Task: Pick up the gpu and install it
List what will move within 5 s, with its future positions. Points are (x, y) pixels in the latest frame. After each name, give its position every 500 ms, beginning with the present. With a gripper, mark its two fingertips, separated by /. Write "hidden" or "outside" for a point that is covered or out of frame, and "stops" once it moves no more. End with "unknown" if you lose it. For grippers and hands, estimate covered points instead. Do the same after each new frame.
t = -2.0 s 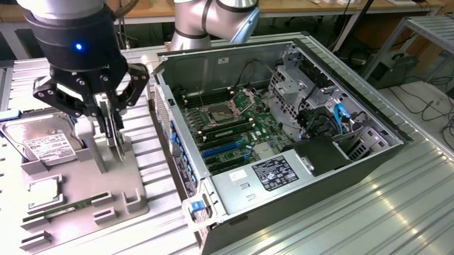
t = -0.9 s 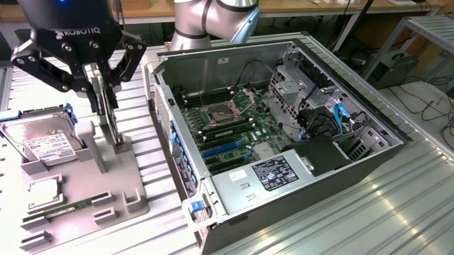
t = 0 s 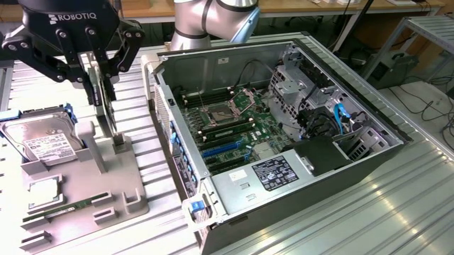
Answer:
graphics card with black fan: (104, 101) (106, 101) (109, 100) (111, 99) (115, 98) (121, 97) (126, 96) (133, 94) (138, 93) (143, 92) (148, 91)
gripper: (111, 98)/(97, 101) (111, 98)/(97, 101) (112, 98)/(98, 101) (117, 97)/(103, 100) (123, 96)/(109, 99) (128, 95)/(115, 98) (133, 94)/(120, 97) (139, 93)/(126, 96) (144, 92)/(131, 95) (149, 91)/(137, 94) (154, 91)/(142, 93)

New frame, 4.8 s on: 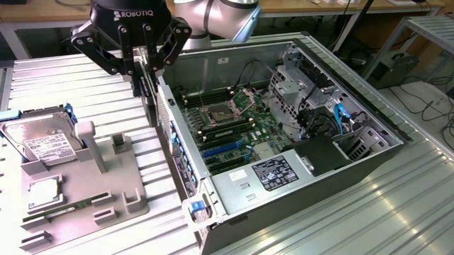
graphics card with black fan: (146, 91) (151, 90) (156, 89) (160, 89) (165, 88) (169, 87) (173, 86) (178, 85) (183, 84) (188, 83) (193, 82)
gripper: (152, 91)/(140, 93) (156, 90)/(144, 92) (162, 89)/(150, 91) (167, 88)/(155, 90) (171, 87)/(160, 90) (175, 87)/(164, 89) (179, 86)/(167, 88) (183, 85)/(172, 88) (187, 85)/(176, 87) (192, 84)/(181, 86) (197, 83)/(186, 85)

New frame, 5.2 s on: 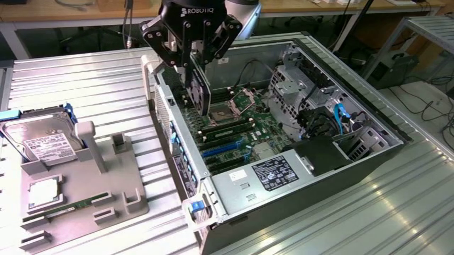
graphics card with black fan: (194, 81) (198, 80) (202, 80) (206, 79) (209, 78) (213, 78) (217, 76) (221, 76) (225, 75) (228, 74) (231, 73)
gripper: (198, 83)/(188, 85) (202, 82)/(192, 84) (205, 81)/(195, 83) (208, 81)/(198, 83) (211, 80)/(201, 82) (214, 80)/(204, 82) (220, 79)/(210, 81) (223, 78)/(214, 80) (226, 78)/(217, 79) (229, 77)/(220, 79) (232, 76)/(223, 78)

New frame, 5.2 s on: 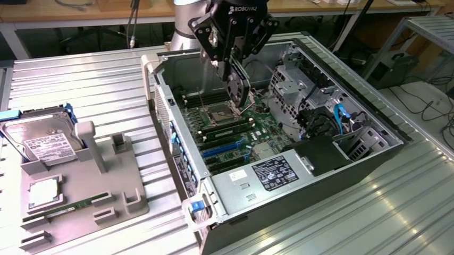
graphics card with black fan: (232, 73) (236, 72) (239, 71) (241, 71) (245, 70) (250, 69) (254, 68) (258, 67) (261, 66) stops
gripper: (233, 76)/(224, 78) (237, 76)/(228, 77) (240, 75)/(231, 77) (243, 75)/(234, 76) (246, 74)/(237, 76) (249, 73)/(240, 75) (255, 72)/(246, 74) (262, 71)/(253, 73) (267, 70)/(259, 72) stops

